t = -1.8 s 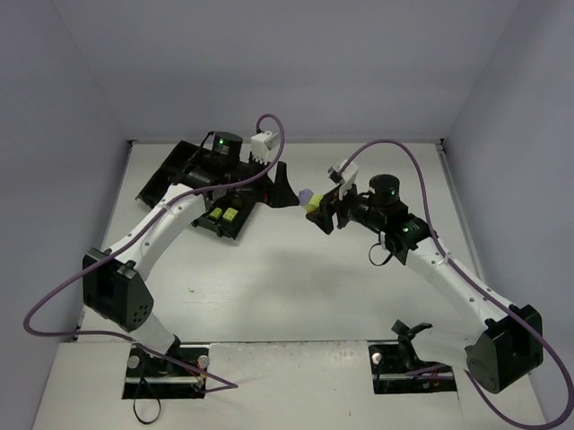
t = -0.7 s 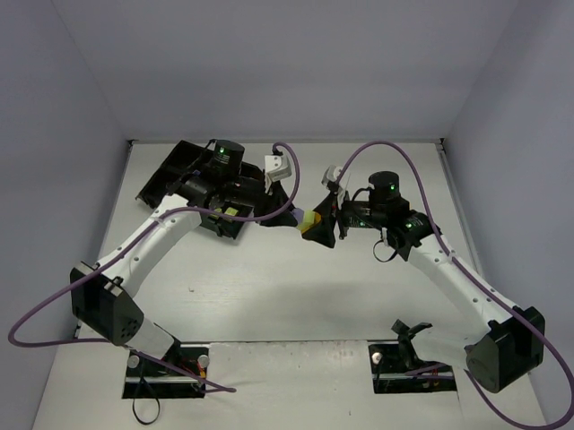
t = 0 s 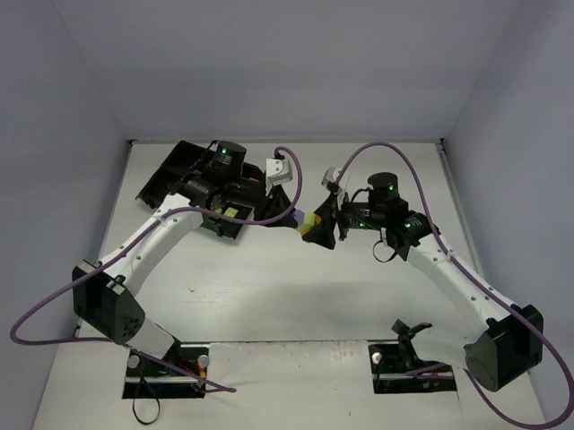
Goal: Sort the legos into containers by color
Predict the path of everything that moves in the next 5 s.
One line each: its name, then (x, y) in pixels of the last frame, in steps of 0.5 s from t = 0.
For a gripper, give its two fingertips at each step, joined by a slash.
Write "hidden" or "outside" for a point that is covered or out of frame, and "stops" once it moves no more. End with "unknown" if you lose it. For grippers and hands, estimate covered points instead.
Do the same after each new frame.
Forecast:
purple lego brick: (298, 218) (289, 211) (280, 206) (274, 203) (275, 200) (277, 199) (284, 199) (288, 198) (289, 195) (255, 179) hidden
lime green lego brick: (306, 222) (297, 214) (288, 209) (282, 205) (283, 203) (286, 202) (293, 203) (298, 201) (302, 200) (313, 207) (320, 209)
orange oval lego: (313, 225) (311, 225) (313, 225) (317, 236) (321, 245) stops
robot's left gripper: (296, 216)/(296, 221) (288, 209)/(289, 215) (280, 203)/(281, 208) (272, 203)/(275, 206) (273, 200)/(276, 203) (276, 199)/(278, 203) (283, 202)/(285, 206) (288, 197)/(290, 202) (288, 195)/(290, 200) (264, 183)/(268, 186) (181, 178)/(186, 176)
robot's right gripper: (303, 236)/(309, 220) (303, 235)/(310, 220) (305, 235)/(313, 221) (309, 238)/(322, 231) (309, 244)/(327, 238) (307, 197)/(323, 193) (300, 196)/(312, 194) (294, 196)/(300, 195) (301, 195)/(302, 195) (313, 201)/(314, 201) (319, 203)/(320, 203)

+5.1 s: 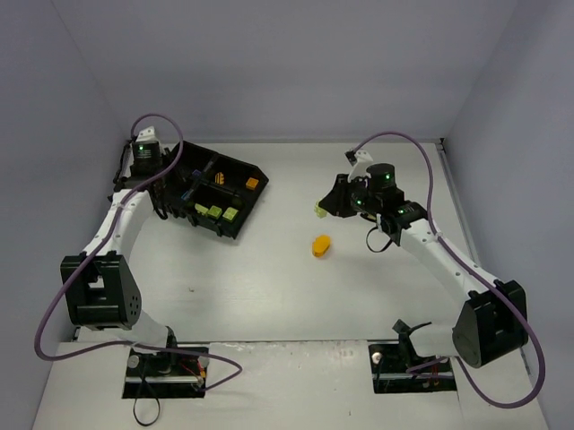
lime green lego brick: (321, 209) (323, 212) (324, 213) (324, 213) (324, 213) (324, 214) (325, 215) (324, 214) (322, 211) (313, 198) (305, 191)
robot's left gripper: (176, 181)/(181, 179) (165, 180)/(170, 178) (165, 180)/(170, 178) (165, 180)/(170, 177) (166, 171)/(171, 169) (172, 165)/(177, 162) (178, 161)/(183, 159) (180, 158)/(184, 155) (180, 159)/(194, 153) (212, 146)/(229, 145) (281, 191)/(294, 206)
robot's right gripper: (320, 204)/(322, 203) (323, 207)/(324, 207) (323, 207)/(324, 207) (323, 208)/(325, 208) (324, 208)/(325, 208) (324, 208)/(326, 208) (324, 210)/(325, 210) (323, 211)/(325, 210) (322, 209)/(323, 208) (313, 190)/(314, 190) (306, 186)/(307, 186)

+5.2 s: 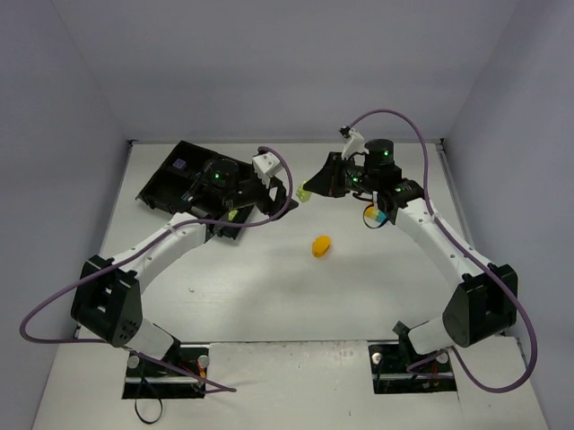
lime green lego brick: (303, 192) (303, 192) (298, 189) (253, 184) hidden (222, 220) (222, 220) hidden (222, 220) stops
orange oval lego: (321, 245) (321, 245) (321, 245) (321, 245) (321, 245) (321, 245) (321, 245) (310, 232) (266, 188) (239, 177) (239, 184)
robot's left gripper: (285, 185)/(298, 202) (299, 183)/(309, 199) (303, 188)/(307, 193) (238, 191)/(244, 192) (209, 198)/(220, 198) (232, 192)/(253, 195) (309, 232)/(327, 243) (318, 243)/(324, 246) (266, 180)/(275, 182) (227, 172)/(246, 174) (223, 162)/(246, 164)
robot's right gripper: (305, 186)/(306, 186) (302, 188)/(303, 188) (301, 187)/(314, 187) (329, 182)/(348, 185) (332, 186)/(353, 189) (346, 189)/(367, 193) (370, 194)/(393, 202) (375, 199)/(398, 207) (375, 199)/(398, 208) (375, 206)/(398, 216) (372, 208)/(395, 221)

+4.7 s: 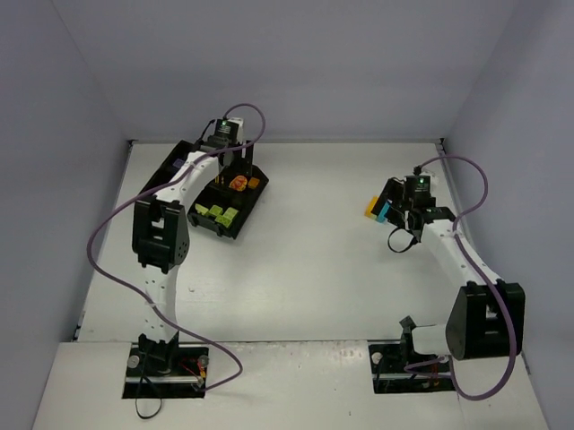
long orange lego brick: (371, 207) (371, 207) (371, 207) (371, 207) (370, 208) (359, 208) (337, 209) (312, 211) (294, 212) (289, 207) (265, 196)
long teal lego brick: (384, 211) (384, 211) (384, 211) (384, 211) (383, 211) (372, 211) (351, 212) (326, 214) (308, 216) (320, 229) (328, 238)
small teal lego brick: hidden (380, 204) hidden (380, 204) hidden hidden hidden hidden (303, 208) (298, 203) (274, 192)
robot's left gripper: (226, 171)/(248, 173) (224, 168)/(247, 169) (227, 187)/(250, 189) (226, 196)/(249, 198) (228, 199)/(250, 202) (229, 202)/(252, 204) (254, 191)/(275, 188) (281, 201)/(297, 199) (295, 213)/(302, 212) (297, 213)/(301, 213) (260, 195)/(265, 195)
robot's right gripper: (376, 210)/(399, 222) (370, 204)/(394, 212) (383, 187)/(406, 180) (372, 209)/(388, 193) (369, 218)/(383, 202) (366, 219)/(376, 208) (307, 221)/(313, 204) (292, 227)/(299, 208) (294, 224)/(302, 204) (298, 226)/(307, 206) (315, 236)/(325, 220)

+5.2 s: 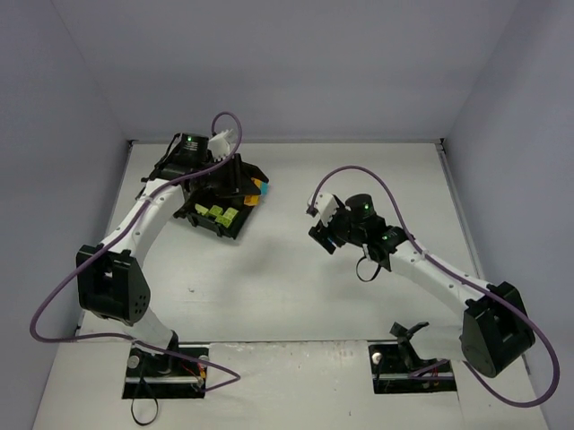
long orange lego brick: (254, 193) (256, 205) (257, 208) (264, 211) (278, 216) (286, 218) (280, 207) (256, 184) (231, 181) (223, 181) hidden
long teal lego brick: (329, 239) (317, 239) (333, 261) (338, 268) stops
small teal lego brick: (263, 188) (266, 202) (267, 205) (275, 209) (290, 214) (298, 215) (305, 219) (322, 231) (324, 231) (320, 226) (311, 216)
robot's left gripper: (255, 195)/(259, 194) (258, 208)/(262, 207) (259, 212)/(262, 211) (265, 214)/(268, 214) (284, 219)/(287, 219) (290, 219)/(293, 219) (286, 216)/(289, 215) (256, 177)/(261, 178) (225, 172)/(247, 174) (252, 176)/(272, 176) (295, 210)/(309, 212)
robot's right gripper: (315, 237)/(325, 220) (307, 243)/(318, 230) (305, 249)/(318, 235) (303, 219)/(315, 201) (293, 224)/(302, 200) (291, 220)/(296, 208) (305, 229)/(308, 221) (318, 234)/(322, 227) (321, 235)/(326, 228) (316, 230)/(320, 222) (306, 221)/(309, 212)

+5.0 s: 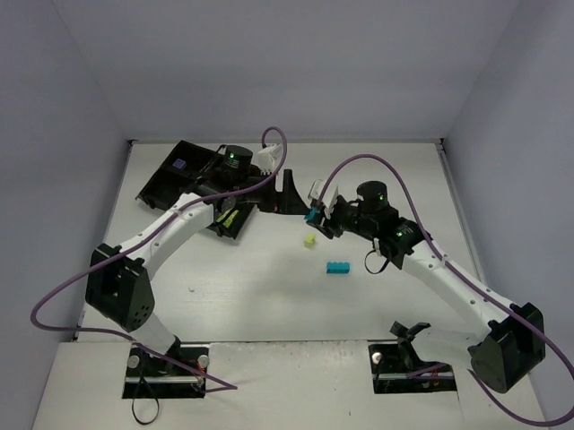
small teal lego brick: (311, 216) (311, 216) hidden (218, 186) (166, 187) (163, 189) (163, 189) (163, 194) stops
robot's left gripper: (294, 210)/(308, 212) (310, 218)/(321, 219) (316, 217)/(319, 218) (221, 184)/(226, 183) (163, 184)/(168, 182) (163, 189)/(168, 187) (163, 189)/(168, 186) (161, 190)/(173, 185) (183, 190)/(202, 184) (276, 213)/(294, 217) (303, 239)/(318, 245)
robot's right gripper: (306, 220)/(309, 212) (305, 222)/(308, 213) (305, 225)/(313, 206) (308, 219)/(331, 195) (317, 217)/(344, 202) (323, 216)/(351, 203) (331, 211)/(362, 202) (331, 212)/(362, 203) (338, 209)/(368, 202) (358, 208)/(389, 209) (364, 209)/(395, 212)

